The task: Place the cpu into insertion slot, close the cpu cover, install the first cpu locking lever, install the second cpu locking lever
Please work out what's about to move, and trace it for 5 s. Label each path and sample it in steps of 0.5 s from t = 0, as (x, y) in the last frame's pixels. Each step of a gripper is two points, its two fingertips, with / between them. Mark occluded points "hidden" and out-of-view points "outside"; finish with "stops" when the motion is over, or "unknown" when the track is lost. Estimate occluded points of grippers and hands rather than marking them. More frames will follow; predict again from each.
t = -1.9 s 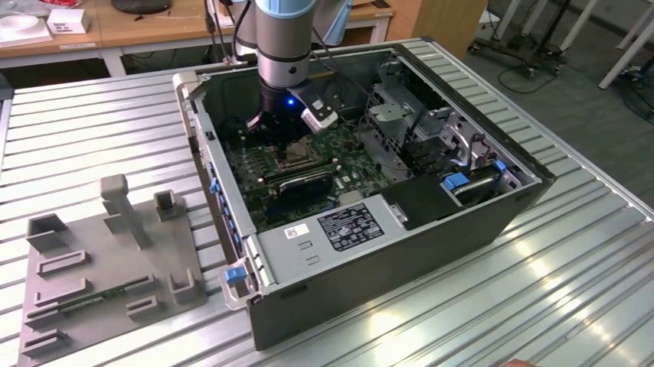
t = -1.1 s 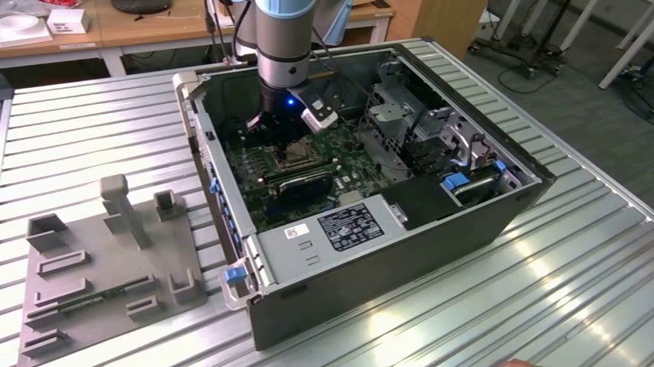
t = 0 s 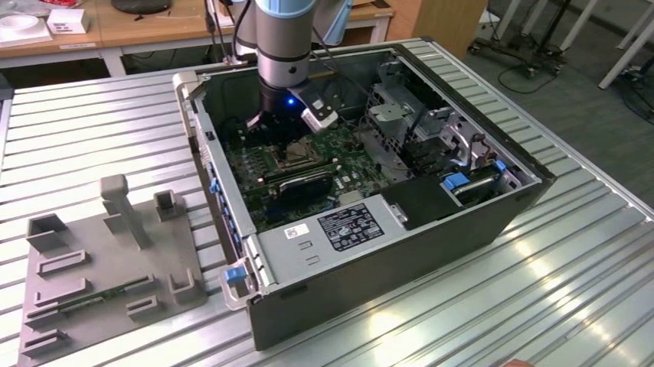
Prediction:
gripper: (283, 156)/(282, 156) (282, 154)/(282, 154) (282, 153)/(282, 153) (283, 153)/(283, 153) (287, 152)/(287, 152) (292, 151)/(291, 151) stops

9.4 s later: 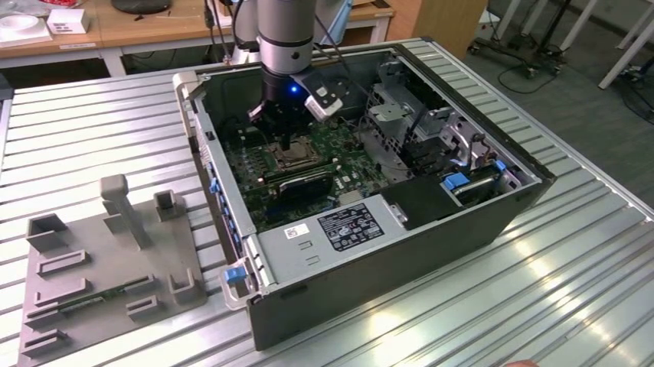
gripper: (286, 148)/(286, 148) (285, 148)/(284, 148) (284, 148)/(284, 148) (283, 149)/(282, 149) (280, 149)/(280, 149) (277, 150)/(277, 150) stops

